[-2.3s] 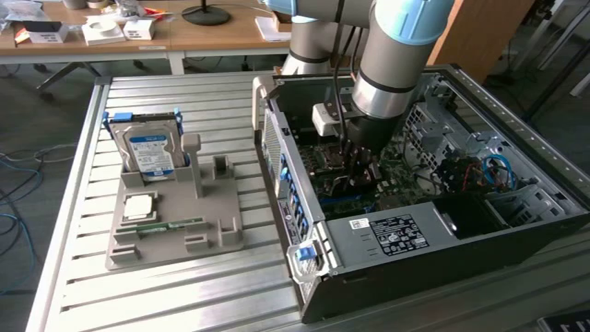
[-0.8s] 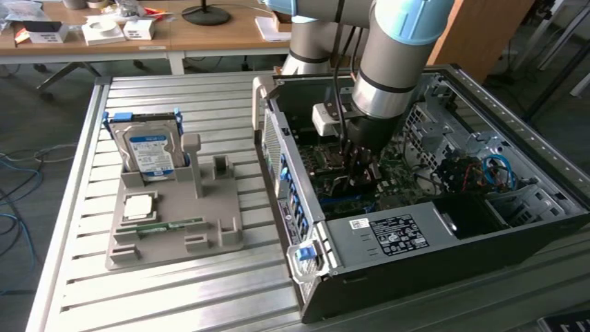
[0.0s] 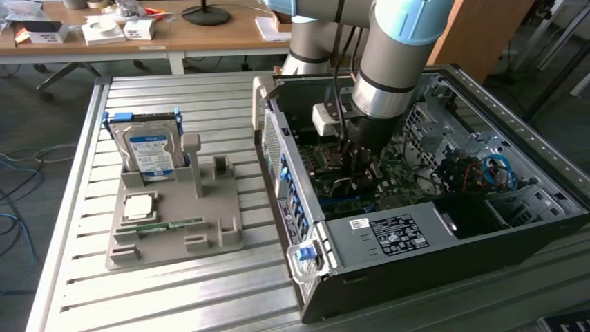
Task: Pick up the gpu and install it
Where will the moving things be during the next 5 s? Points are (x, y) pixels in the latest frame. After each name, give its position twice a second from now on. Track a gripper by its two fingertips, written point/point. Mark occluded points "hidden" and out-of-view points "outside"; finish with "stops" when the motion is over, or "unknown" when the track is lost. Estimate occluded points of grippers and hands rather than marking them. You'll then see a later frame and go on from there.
gripper: (346, 177)/(353, 192) (346, 176)/(354, 191) (348, 169)/(356, 185) (351, 162)/(358, 177) (353, 154)/(361, 170) (355, 147)/(364, 163) (357, 140)/(366, 156) stops

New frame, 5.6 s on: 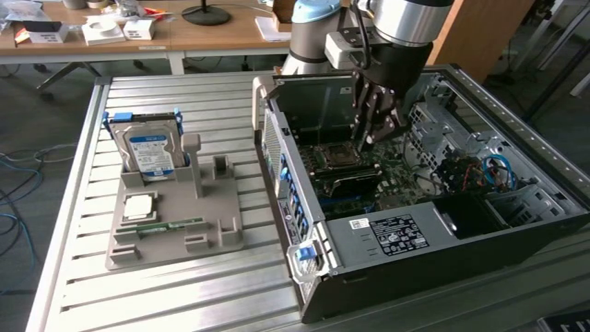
gripper: (360, 139)/(366, 150) (362, 143)/(364, 146) (363, 144)/(363, 144) (362, 145)/(362, 146) (361, 149)/(361, 150) (359, 153)/(360, 153) (358, 156)/(358, 156) (358, 157)/(358, 158) (358, 159)/(358, 159) stops

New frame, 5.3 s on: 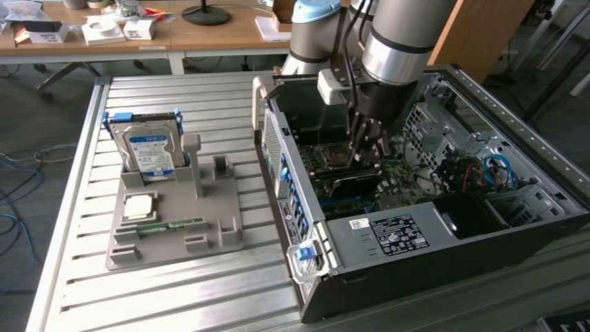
gripper: (355, 164)/(355, 165) (354, 166)/(354, 166) (353, 169)/(353, 169) (351, 171)/(352, 171) (349, 173)/(349, 173) (348, 173)/(348, 174) stops

